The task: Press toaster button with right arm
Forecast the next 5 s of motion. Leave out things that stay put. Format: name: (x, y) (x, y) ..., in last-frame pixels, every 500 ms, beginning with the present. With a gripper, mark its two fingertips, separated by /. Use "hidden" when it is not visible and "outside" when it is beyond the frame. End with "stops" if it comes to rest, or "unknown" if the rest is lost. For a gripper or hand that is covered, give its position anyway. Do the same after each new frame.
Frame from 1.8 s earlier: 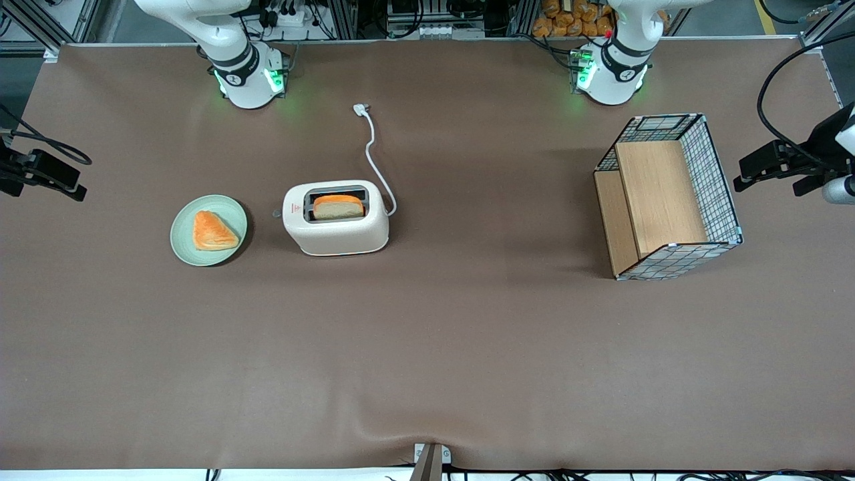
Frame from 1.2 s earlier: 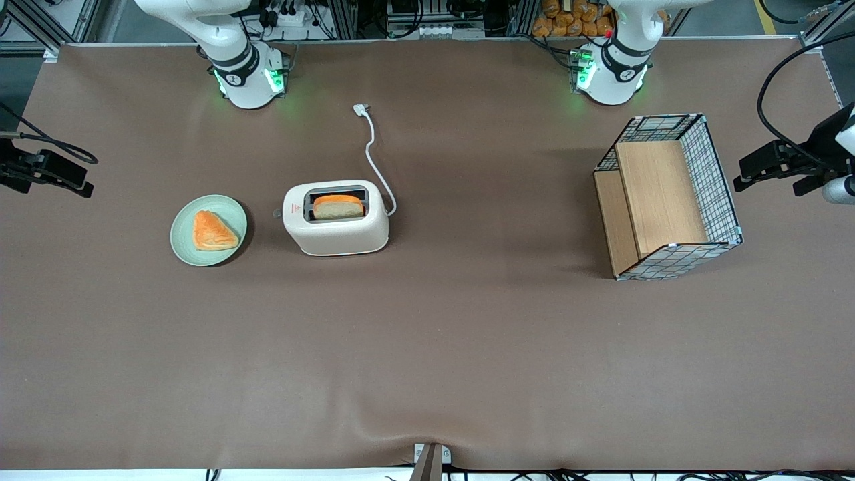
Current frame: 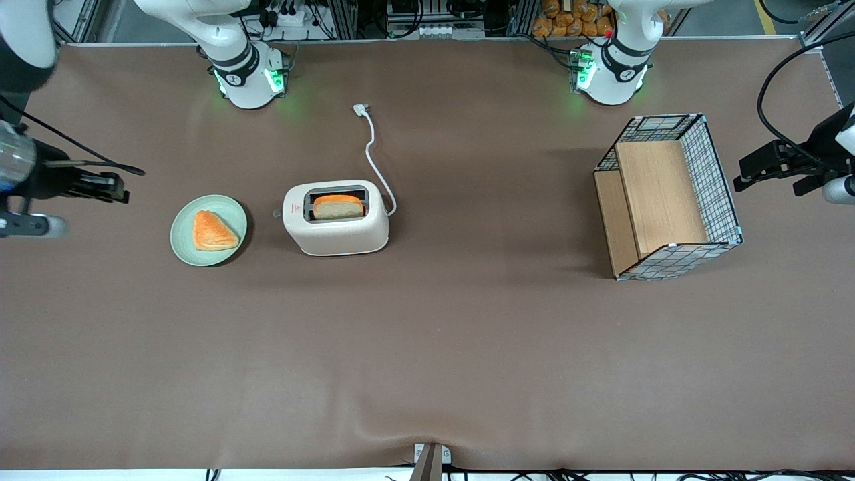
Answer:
gripper: (113, 197)/(129, 198) (174, 208)/(175, 208) (210, 219)/(211, 219) (243, 223)/(243, 223) (261, 217)/(261, 217) (269, 212)/(269, 212) (273, 211)/(273, 211) (277, 212)/(277, 212) (279, 216)/(279, 216) stops

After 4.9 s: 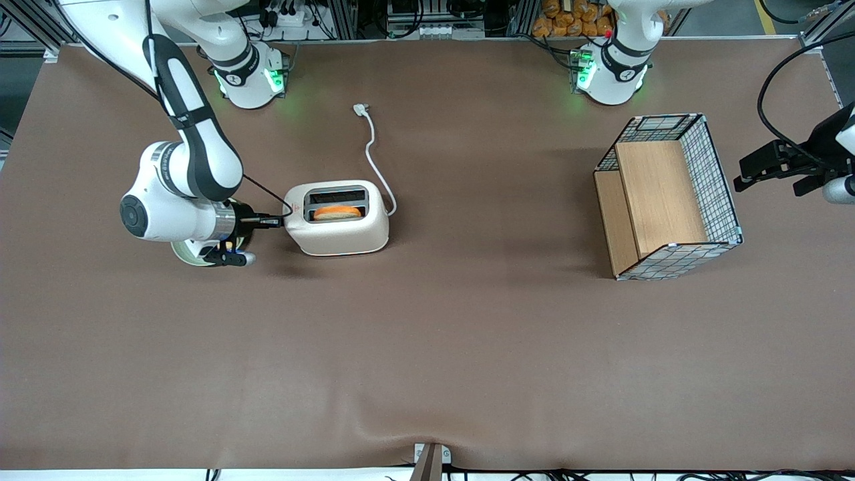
gripper: (283, 221)/(283, 221) (283, 221)/(283, 221) (283, 220)/(283, 220) (282, 215)/(282, 215) (274, 212)/(274, 212) (226, 213)/(242, 214) (157, 213)/(199, 212) (83, 202)/(132, 204) (34, 152)/(86, 156) (30, 144)/(80, 149) (36, 163)/(87, 168)

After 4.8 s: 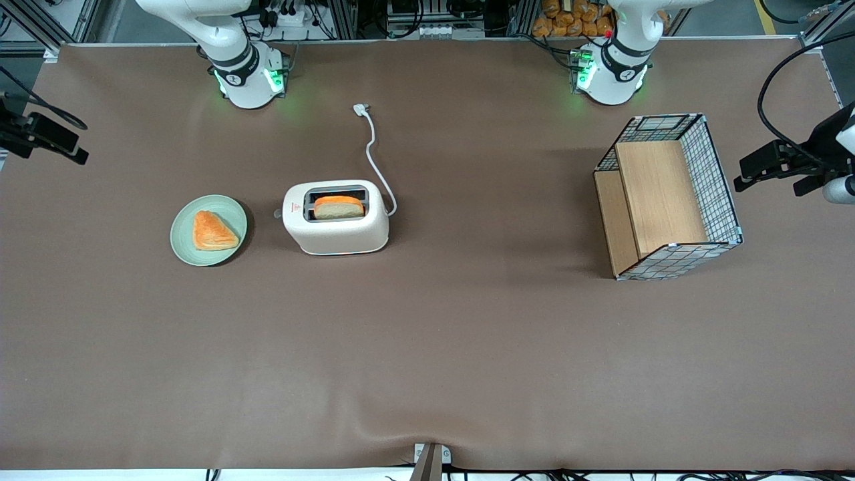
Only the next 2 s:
gripper: (35, 155)/(85, 160) (36, 171)/(87, 177) stops

